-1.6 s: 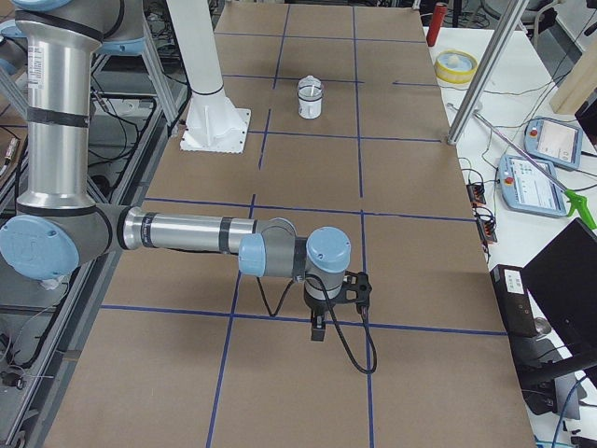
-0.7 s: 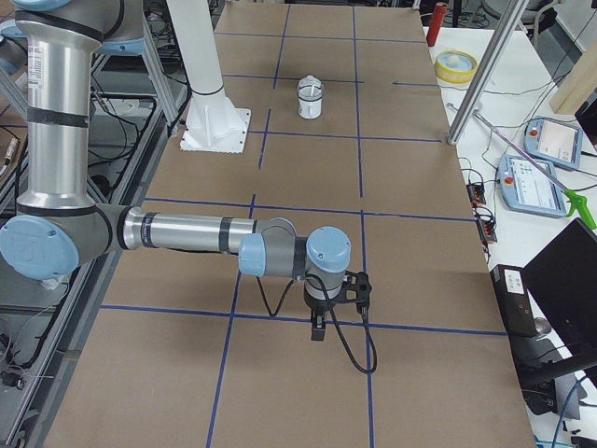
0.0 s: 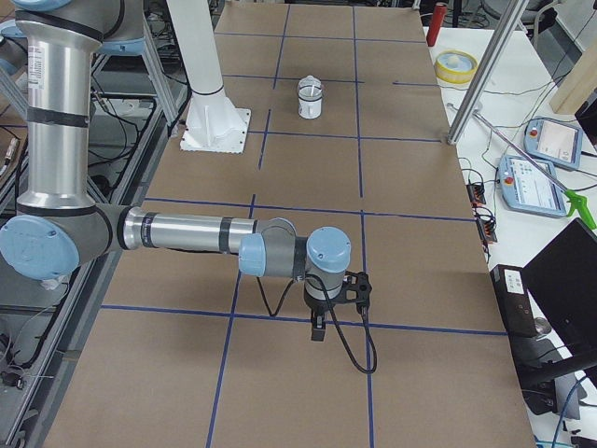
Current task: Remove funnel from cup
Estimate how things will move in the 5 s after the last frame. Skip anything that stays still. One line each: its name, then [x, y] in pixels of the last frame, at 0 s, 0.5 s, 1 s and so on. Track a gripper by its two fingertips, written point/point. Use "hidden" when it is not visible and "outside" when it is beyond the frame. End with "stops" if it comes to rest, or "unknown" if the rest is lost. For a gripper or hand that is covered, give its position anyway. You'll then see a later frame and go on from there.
clear funnel: [311, 93] [311, 93] [311, 93] [311, 93] [311, 93] [311, 93] [311, 92] [311, 91] [323, 63] [344, 53] [360, 71]
robot's left gripper: outside [363, 17]/[357, 20] [344, 55]/[343, 58] [322, 81]/[325, 89] [313, 91]/[315, 103] [310, 94]/[312, 105] [310, 100]/[311, 104] [310, 99]/[310, 99] [322, 70]/[322, 70] [347, 53]/[348, 53] [376, 68]/[377, 68]

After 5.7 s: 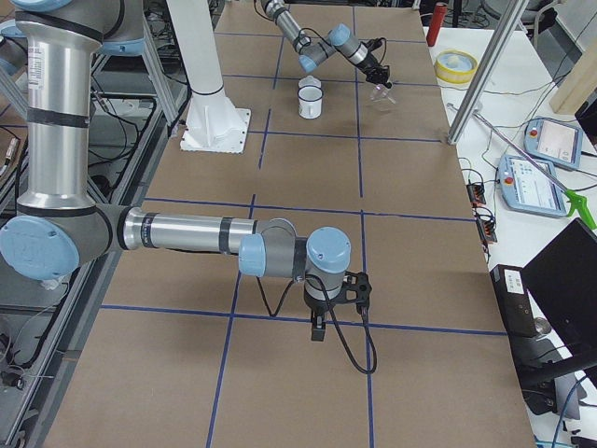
robot's left gripper: [387, 91]/[388, 90] [387, 94]/[388, 94] [384, 90]/[393, 86] [373, 80]/[383, 78] [354, 56]/[357, 64] [337, 43]/[334, 54] [323, 60]/[319, 70] [312, 75]/[309, 84] stops

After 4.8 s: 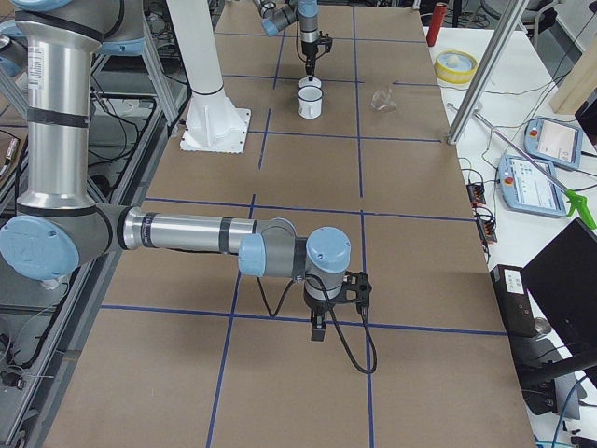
white lid with knob: [310, 83] [311, 73] [315, 63] [315, 73] [314, 90] [313, 90] stops
robot's left gripper: [310, 81]/[309, 84] [313, 67]/[311, 70] [317, 53]/[317, 57] [314, 73]/[314, 77] [316, 86]/[316, 90] [314, 84]/[315, 88] [312, 85]/[313, 89] [310, 86]/[310, 91] [309, 87]/[310, 91] [309, 87]/[310, 91] [310, 80]/[310, 91]

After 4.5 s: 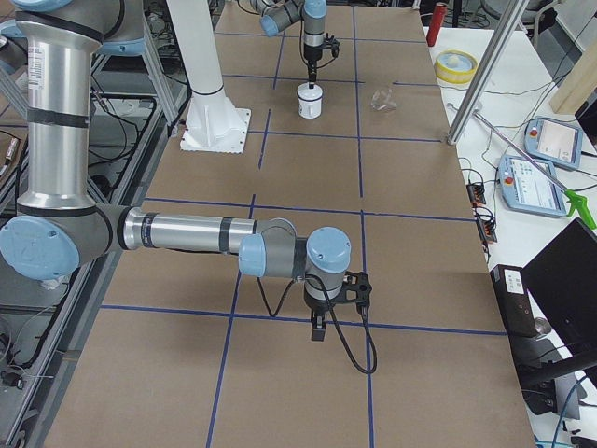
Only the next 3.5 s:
robot's left gripper: [309, 87]/[310, 91] [310, 80]/[311, 90] [332, 49]/[330, 59] [349, 8]/[344, 18] outside/[336, 0] outside stops

